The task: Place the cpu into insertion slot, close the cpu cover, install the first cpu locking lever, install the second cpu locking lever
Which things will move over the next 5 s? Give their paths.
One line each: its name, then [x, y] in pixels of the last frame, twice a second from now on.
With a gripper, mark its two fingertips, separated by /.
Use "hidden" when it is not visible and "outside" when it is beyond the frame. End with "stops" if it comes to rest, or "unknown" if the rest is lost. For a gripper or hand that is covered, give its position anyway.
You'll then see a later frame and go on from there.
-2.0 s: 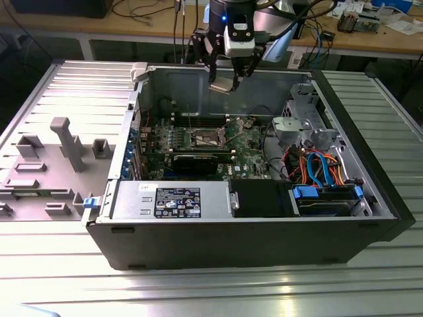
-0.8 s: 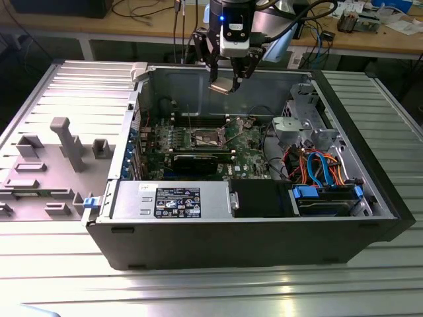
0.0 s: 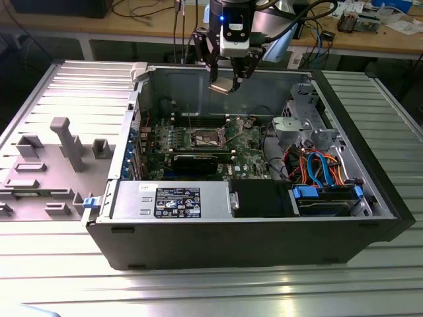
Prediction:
gripper: [233, 89]/[215, 82] [233, 89]/[215, 82] [233, 90]/[216, 82] [233, 92]/[216, 83] [233, 93]/[217, 84] [233, 94]/[218, 84] [233, 95]/[219, 85] stops

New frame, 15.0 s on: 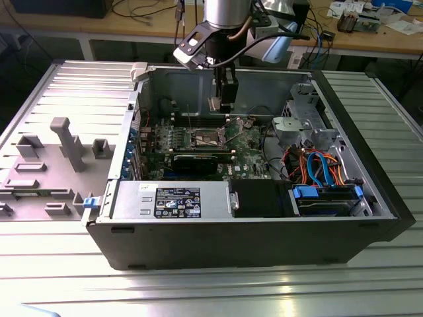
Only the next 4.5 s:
gripper: [224, 112]/[221, 99] [224, 112]/[221, 99] [224, 112]/[221, 99] [224, 113]/[221, 100] [221, 116]/[219, 103] [219, 118]/[218, 105] stops

